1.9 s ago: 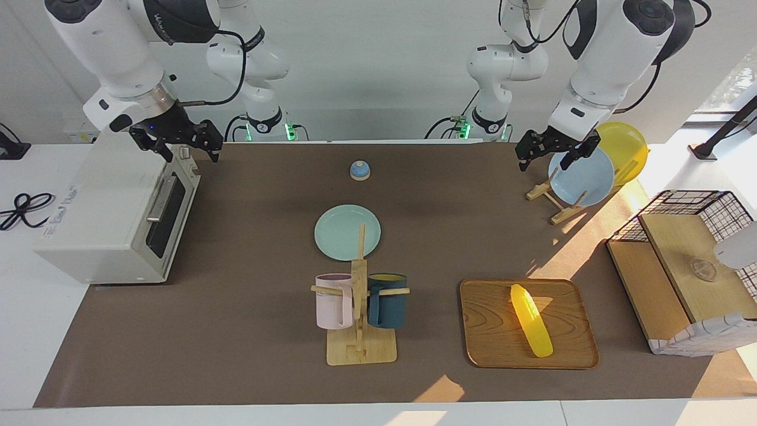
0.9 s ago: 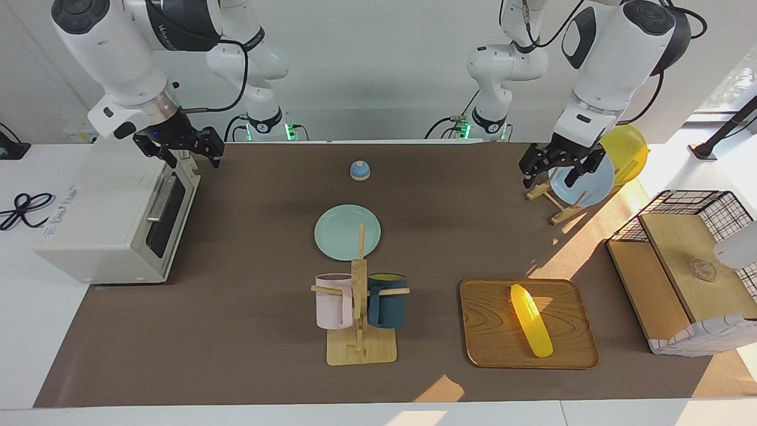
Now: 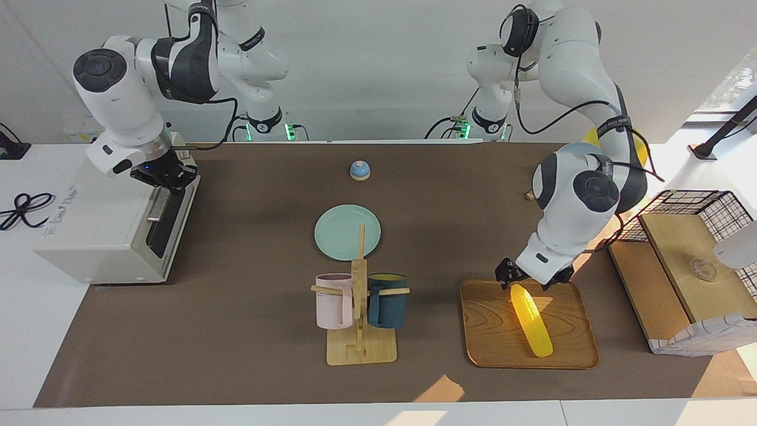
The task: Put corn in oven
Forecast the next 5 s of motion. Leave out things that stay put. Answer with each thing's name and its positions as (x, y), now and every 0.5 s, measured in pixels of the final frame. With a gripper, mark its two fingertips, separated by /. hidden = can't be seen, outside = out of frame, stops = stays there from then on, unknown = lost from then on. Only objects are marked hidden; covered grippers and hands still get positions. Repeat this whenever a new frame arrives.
yellow corn cob: (531, 319) (531, 319) (531, 320) (531, 321) (528, 321) (508, 287) (445, 235) (392, 214) (357, 218) (349, 224) (350, 231)
oven door with glass window: (170, 215) (170, 215) (172, 214) (182, 215) (201, 225) (209, 232) stops
robot's left gripper: (507, 287)/(545, 287) (511, 322)/(547, 323) (512, 327)/(549, 327) (519, 328)/(554, 328) (523, 331)/(543, 331) (504, 301)/(525, 302) (432, 237)/(452, 237) (381, 219)/(399, 221) (340, 221)/(357, 224) (338, 231)/(356, 233) (338, 233)/(363, 235)
robot's right gripper: (176, 193)/(176, 193) (165, 199)/(165, 199) (169, 200)/(169, 200) (200, 208)/(200, 208) (234, 228)/(234, 228) (242, 235)/(242, 235) (220, 221)/(244, 220) (203, 190)/(232, 190) (185, 169)/(226, 169) stops

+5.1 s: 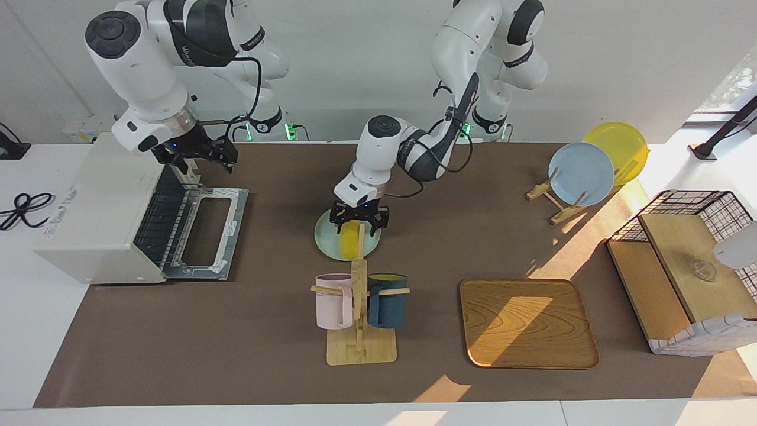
yellow corn cob: (350, 232) (344, 231) (345, 231) (345, 231) (345, 231) (336, 234) (282, 226) (206, 220) (165, 217) (156, 216) (163, 213)
light green plate: (348, 232) (348, 232) (348, 232) (348, 232) (348, 232) (339, 235) (289, 228) (211, 222) (171, 219) (158, 219) (159, 220)
robot's left gripper: (340, 235)/(369, 237) (404, 240)/(438, 236) (495, 235)/(533, 234) (534, 188)/(573, 187) (515, 178)/(553, 179) (519, 176)/(557, 177) (517, 176)/(555, 177) (518, 176)/(557, 177) (531, 178)/(569, 177) stops
robot's right gripper: (187, 171)/(228, 171) (215, 188)/(255, 186) (326, 209)/(362, 207) (372, 230)/(401, 228) (373, 235)/(389, 234) (372, 231)/(373, 231) (325, 226)/(325, 227) (237, 219)/(238, 219) (200, 215)/(201, 215) (190, 216)/(191, 216) (186, 220)/(205, 221)

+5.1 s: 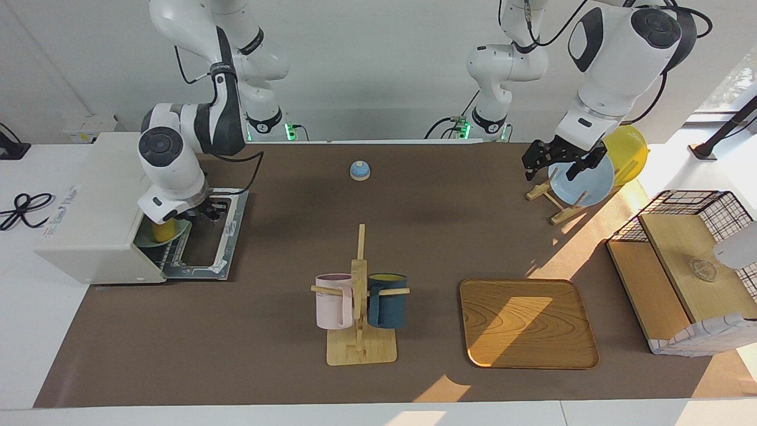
yellow corn cob: (164, 213) (162, 213) (162, 213) (158, 213) hidden hidden hidden (140, 213) hidden hidden hidden
light green plate: (160, 220) (160, 218) (160, 218) (156, 217) (141, 215) (132, 214) (132, 214) (132, 214) hidden hidden hidden
oven door with glass window: (209, 233) (209, 233) (209, 233) (207, 230) (189, 220) (176, 215) stops
robot's right gripper: (194, 222)/(212, 223) (248, 239)/(248, 239) (247, 243)/(247, 243) (238, 237)/(238, 237) (197, 211)/(197, 211) (167, 191)/(167, 191) (189, 199)/(190, 199) (195, 208)/(195, 208) (184, 201)/(188, 201) (170, 186)/(180, 186) (157, 163)/(200, 162)

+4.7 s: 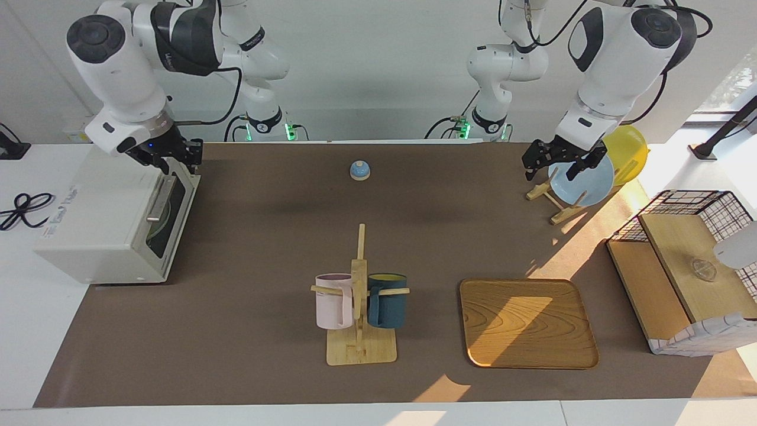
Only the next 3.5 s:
robot's right gripper: (168, 172)/(189, 172) (156, 167)/(200, 165) stops

